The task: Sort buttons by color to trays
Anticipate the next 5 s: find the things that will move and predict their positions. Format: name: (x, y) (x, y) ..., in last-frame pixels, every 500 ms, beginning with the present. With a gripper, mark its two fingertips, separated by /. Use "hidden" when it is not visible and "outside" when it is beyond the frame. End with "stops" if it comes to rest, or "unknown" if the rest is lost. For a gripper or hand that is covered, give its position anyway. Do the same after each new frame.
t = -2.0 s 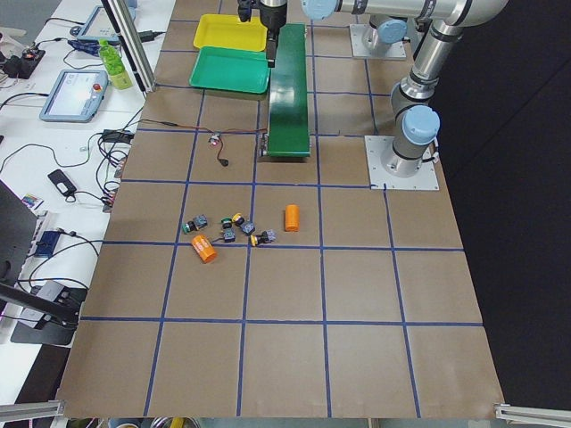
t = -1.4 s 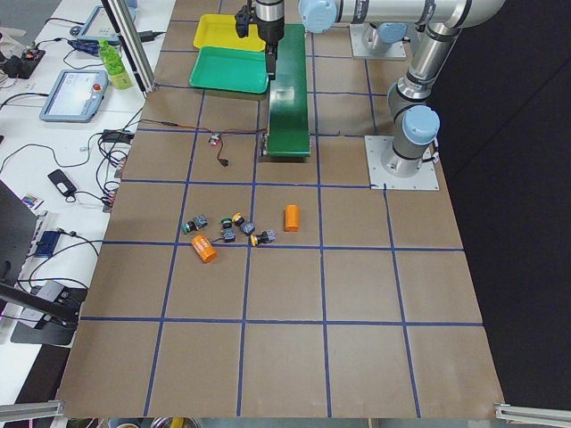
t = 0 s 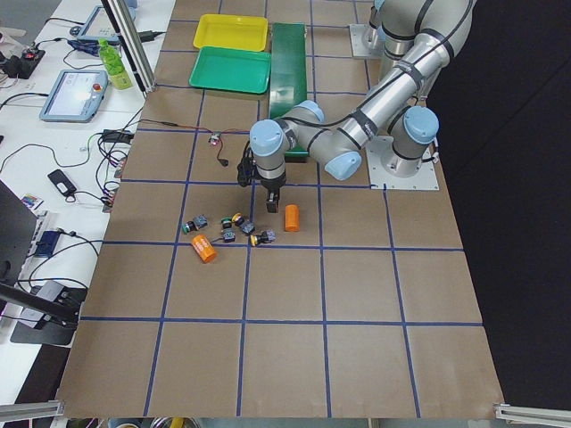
plain orange cylinder: (292, 218) (292, 218) (292, 218) (293, 218) (295, 218) (296, 214) (290, 192) (283, 158) (284, 147) (285, 137) (286, 126)
robot's left gripper: (276, 209)/(279, 186) (282, 223)/(284, 200) (284, 225)/(286, 202) (285, 226)/(287, 203) (288, 226)/(290, 203) (291, 227)/(294, 206) (283, 201)/(286, 181) (275, 150)/(277, 131) (282, 136)/(282, 118) (285, 137)/(284, 118) (275, 152)/(275, 131)

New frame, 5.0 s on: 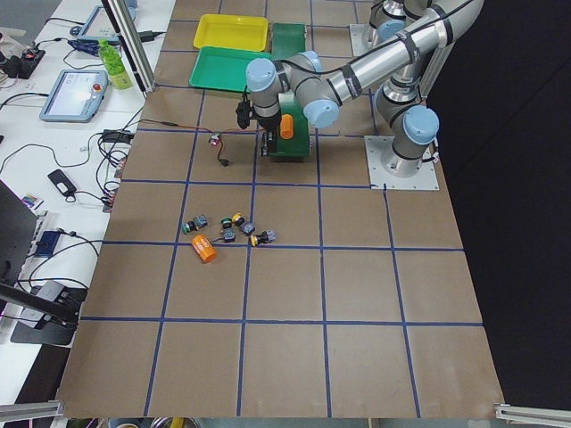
plain orange cylinder: (286, 127) (286, 123) (286, 120) (287, 116) (287, 112) (287, 111) hidden (287, 103) (288, 100) (288, 97) (288, 94)
yellow push button: (262, 238) (262, 238) (262, 238) (262, 238) (262, 238) (263, 219) (265, 177) (277, 144) (282, 137) (287, 129) (287, 125)
robot's left gripper: (275, 149)/(275, 128) (267, 204)/(268, 182) (264, 240)/(263, 216) (264, 249)/(262, 227) (265, 246)/(263, 232) (265, 234)/(264, 223) (270, 170)/(270, 160) (286, 140)/(286, 131) (286, 130)/(285, 121) (285, 136)/(284, 118) (269, 169)/(270, 148)

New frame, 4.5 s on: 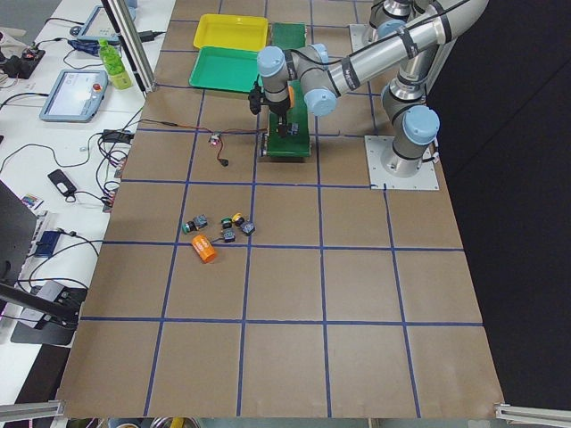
plain orange cylinder: (288, 96) (288, 94) (287, 91) (287, 88) (287, 85) (287, 82) (287, 79) (287, 77) (288, 74) (288, 72) (288, 69)
yellow push button: (287, 128) (287, 124) (287, 121) (287, 117) (287, 114) (287, 111) (287, 109) (287, 105) (287, 102) (287, 99) (287, 97)
yellow push button: (243, 224) (243, 224) (243, 224) (243, 224) (243, 224) (243, 224) (244, 215) (249, 185) (262, 143) (271, 121) (277, 118)
robot's left gripper: (284, 137)/(283, 118) (268, 173)/(270, 152) (253, 220)/(263, 199) (245, 235)/(260, 217) (245, 235)/(260, 216) (243, 233)/(257, 217) (246, 226)/(252, 219) (253, 189)/(258, 181) (268, 148)/(269, 140) (280, 120)/(280, 112) (288, 122)/(288, 113)

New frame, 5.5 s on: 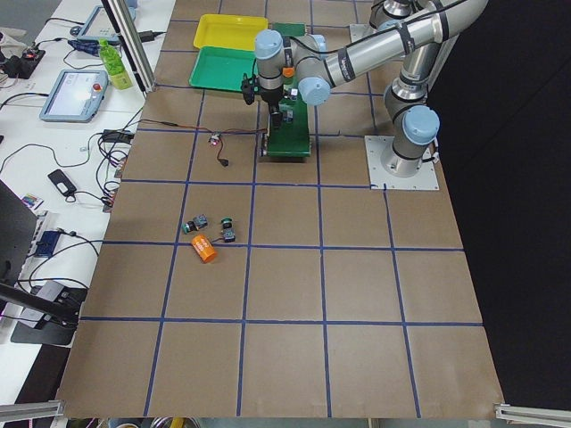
plain orange cylinder: (288, 66) (288, 63) (288, 60) (288, 58) (288, 56) (288, 53) (288, 50) (288, 48) (288, 45) (288, 43) (288, 40)
yellow push button: (287, 94) hidden hidden hidden (287, 81) (287, 79) (287, 76) (287, 73) (287, 71) hidden hidden
yellow push button: (283, 115) (282, 111) (282, 108) (282, 105) (283, 102) (283, 99) (283, 96) (283, 95) hidden hidden hidden
green push button: (227, 230) (227, 230) (227, 230) (227, 230) (227, 230) (230, 222) (233, 212) (245, 183) (264, 145) (277, 131) (288, 118)
robot's left gripper: (278, 128)/(275, 110) (259, 163)/(259, 142) (238, 212)/(249, 191) (228, 235)/(248, 220) (221, 236)/(243, 225) (221, 237)/(241, 227) (228, 229)/(237, 221) (247, 187)/(252, 178) (271, 145)/(272, 136) (287, 126)/(285, 117) (295, 125)/(293, 116)

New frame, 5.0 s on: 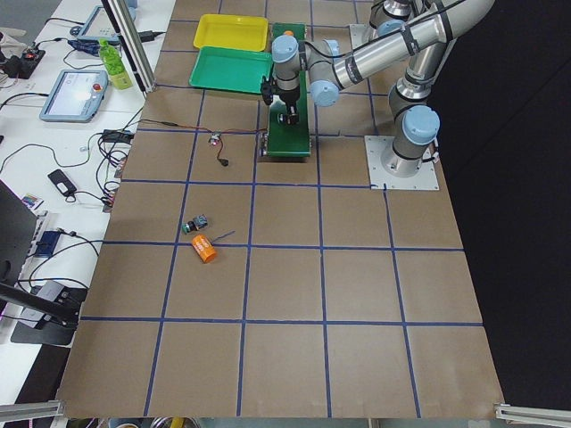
plain orange cylinder: (288, 40) (288, 38) (288, 35) (288, 32) (289, 30) (289, 28) (289, 25) (288, 22) (287, 20) (285, 18) (282, 16)
yellow push button: hidden hidden hidden (287, 56) (287, 53) (287, 50) (287, 48) (287, 46) (281, 42) (261, 34) (242, 27)
yellow push button: hidden hidden hidden (283, 75) (283, 72) (283, 68) (283, 65) (283, 63) (283, 62) hidden hidden
green push button: (288, 119) (288, 115) (289, 111) (289, 107) (289, 104) (289, 100) hidden hidden hidden hidden hidden
green push button: (194, 224) (194, 224) (194, 224) (194, 224) (194, 224) (194, 224) (209, 204) (232, 173) (253, 148) (268, 135) (283, 122)
robot's left gripper: (295, 125)/(293, 117) (280, 127)/(277, 110) (246, 164)/(244, 144) (203, 207)/(204, 185) (195, 226)/(196, 204) (196, 231)/(197, 213) (202, 217)/(202, 206) (241, 171)/(241, 161) (266, 128)/(266, 120) (285, 124)/(285, 116) (284, 125)/(288, 114)
robot's right gripper: outside outside (292, 0)/outside (290, 4)/outside (283, 23)/(285, 11) (282, 46)/(282, 33) (287, 53)/(288, 41) (290, 52)/(290, 46) (276, 38)/(277, 32) (247, 28)/(249, 22) (240, 31)/(243, 26)

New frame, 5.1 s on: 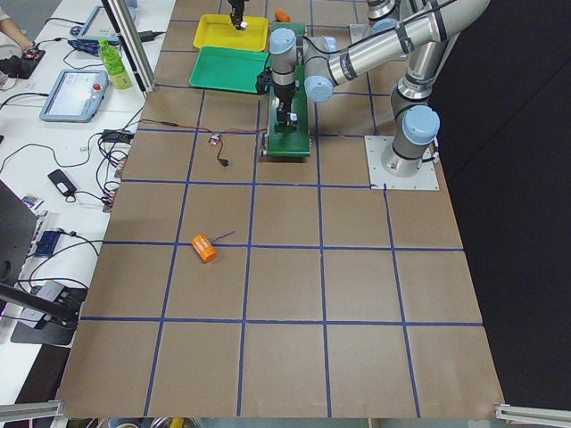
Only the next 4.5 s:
yellow push button: hidden hidden (283, 49) (283, 47) (284, 45) (276, 38) (260, 27) (248, 25) (242, 34) (236, 40)
green push button: (286, 119) hidden hidden hidden hidden (286, 104) (286, 101) (286, 99) hidden hidden
orange cylinder with white print: (203, 249) (203, 249) (203, 249) (203, 249) (203, 249) (210, 239) (225, 219) (242, 191) (264, 154) (281, 126)
robot's left gripper: (283, 125)/(288, 112) (257, 132)/(262, 115) (230, 179)/(237, 159) (211, 226)/(224, 205) (197, 250)/(212, 229) (201, 255)/(214, 237) (207, 238)/(218, 229) (243, 191)/(255, 185) (260, 142)/(272, 140) (277, 125)/(290, 124)
robot's right gripper: (240, 31)/(243, 25) (247, 18)/(252, 7) (272, 25)/(273, 12) (283, 39)/(284, 26) (286, 47)/(287, 36) (287, 47)/(288, 40) (274, 35)/(275, 30) (243, 31)/(245, 26) (238, 39)/(240, 32) (248, 18)/(252, 6)

